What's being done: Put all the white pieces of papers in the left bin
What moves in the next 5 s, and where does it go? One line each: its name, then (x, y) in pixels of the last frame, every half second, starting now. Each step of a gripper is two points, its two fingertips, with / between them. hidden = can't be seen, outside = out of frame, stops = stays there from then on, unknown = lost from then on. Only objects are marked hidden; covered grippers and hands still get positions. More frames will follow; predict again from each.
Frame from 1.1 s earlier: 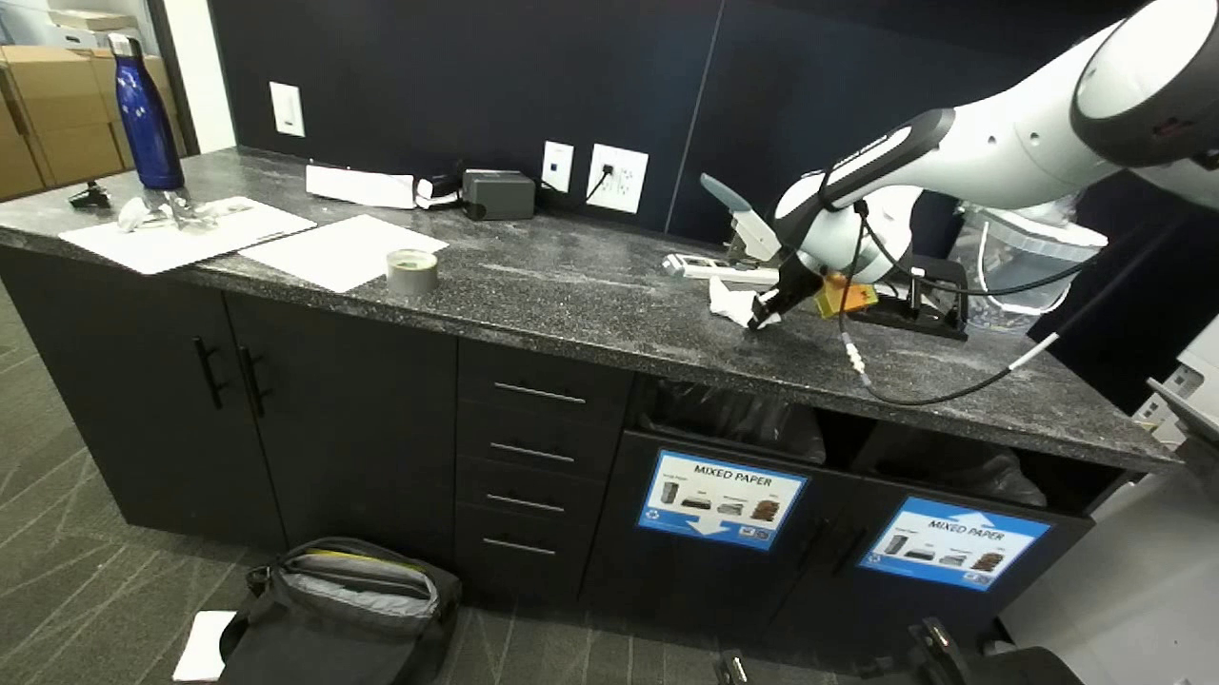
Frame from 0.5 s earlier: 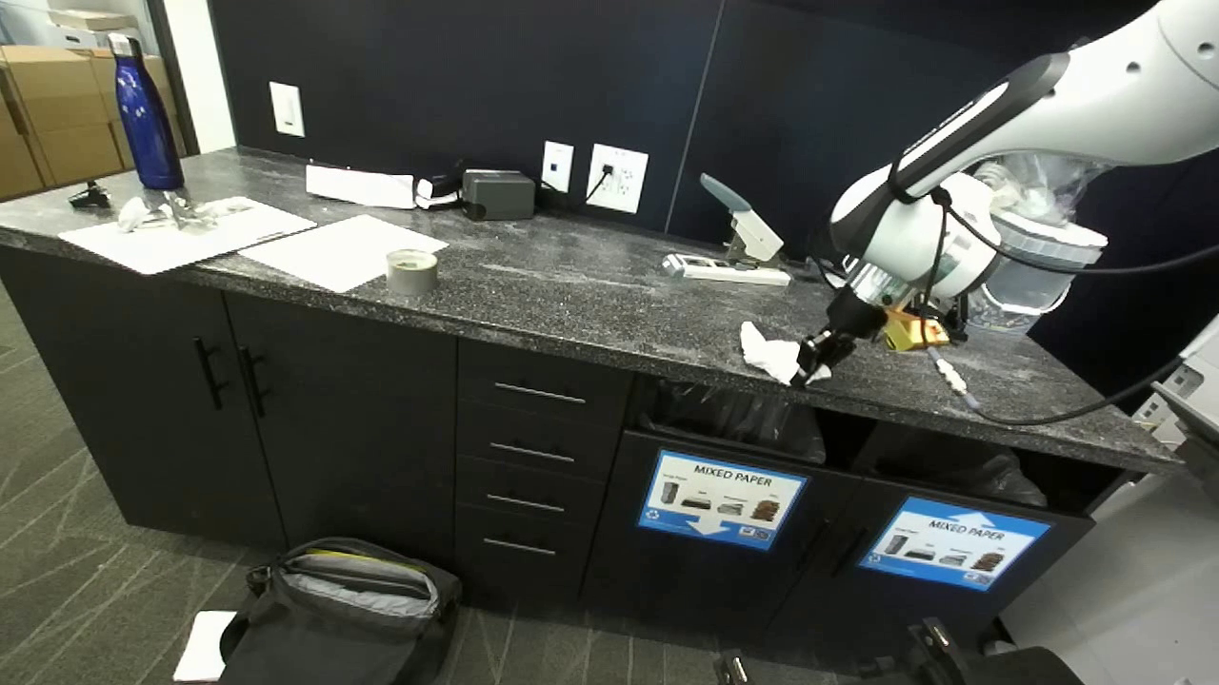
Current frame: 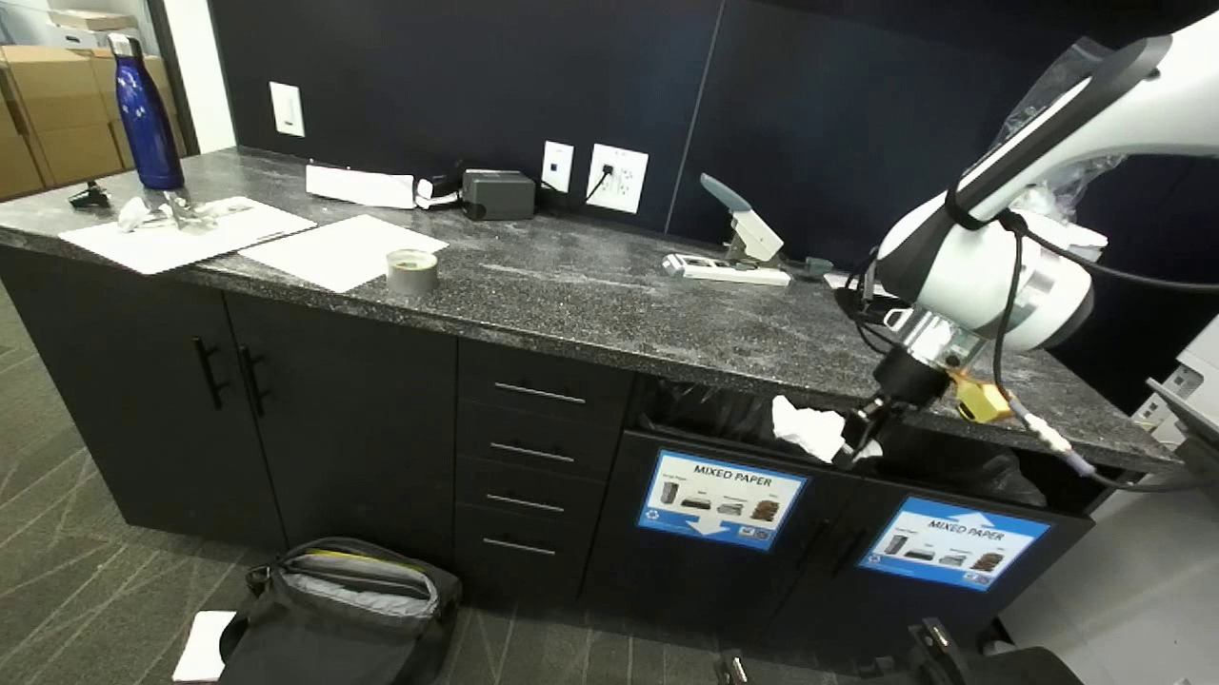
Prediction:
crumpled white paper: (817, 432) (848, 518) (816, 483) (795, 450) (788, 434) (784, 427) (787, 419) (785, 417) (766, 422) (754, 414) hidden
gripper: (843, 465)/(840, 465) (882, 564)/(879, 565) (833, 541)/(828, 541) (800, 467)/(795, 466) (785, 493)/(780, 492) (756, 467)/(752, 466) (781, 440)/(777, 439) (784, 438)/(779, 437) (766, 455)/(761, 455) (750, 441)/(746, 441) (765, 430)/(743, 432)

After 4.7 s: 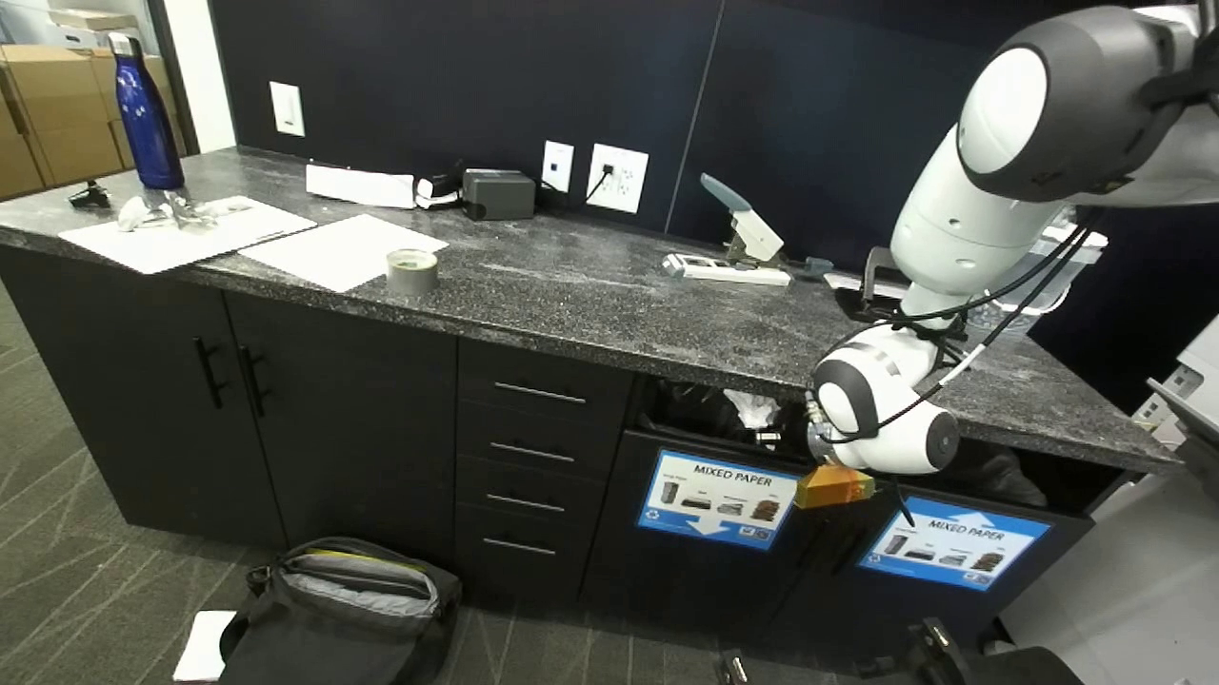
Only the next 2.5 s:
gripper: (754, 435)/(747, 436) (772, 429)/(743, 432) (792, 461)/(749, 468) (804, 487)/(760, 508) (813, 574)/(771, 607) (822, 563)/(780, 594)

